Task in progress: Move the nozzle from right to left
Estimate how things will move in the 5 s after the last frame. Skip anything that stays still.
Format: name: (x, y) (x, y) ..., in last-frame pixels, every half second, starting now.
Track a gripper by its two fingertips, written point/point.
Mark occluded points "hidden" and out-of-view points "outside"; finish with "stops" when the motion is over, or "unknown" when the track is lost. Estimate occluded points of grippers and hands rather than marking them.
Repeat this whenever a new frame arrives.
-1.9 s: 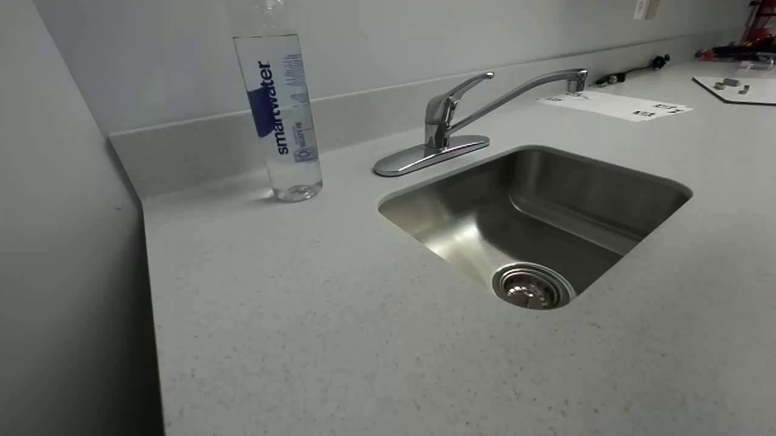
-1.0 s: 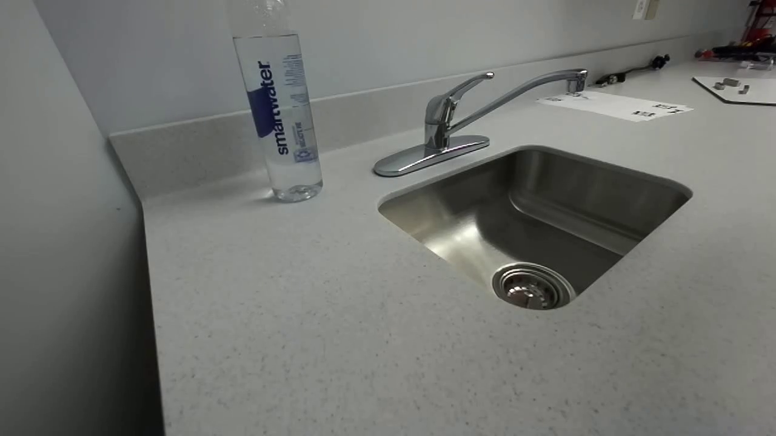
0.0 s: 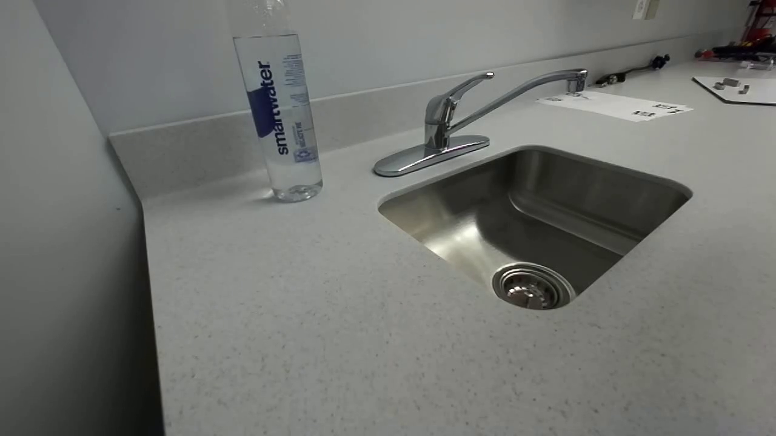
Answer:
black robot gripper: outside outside outside outside outside outside (616, 1)/(635, 6) (565, 47)/(587, 43) (551, 70)/(573, 64) (540, 92)/(562, 83) (535, 94)/(555, 86)

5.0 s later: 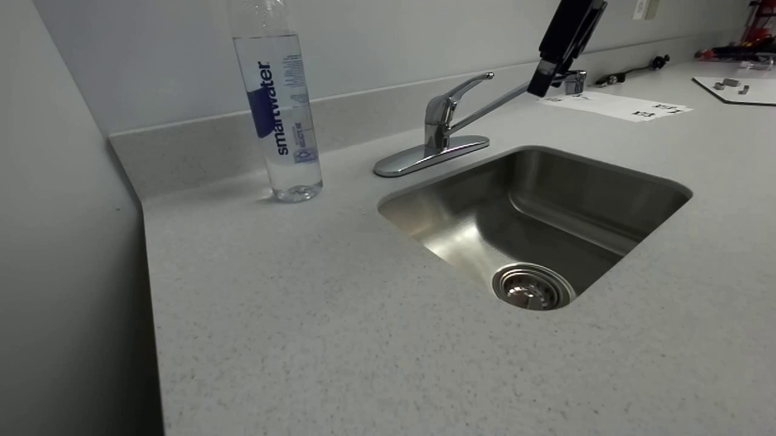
black robot gripper: (535, 94)/(555, 86) (527, 99)/(547, 89) (526, 99)/(545, 90) (524, 99)/(544, 90) (524, 90)/(545, 83) (563, 38)/(582, 37) outside outside outside outside outside

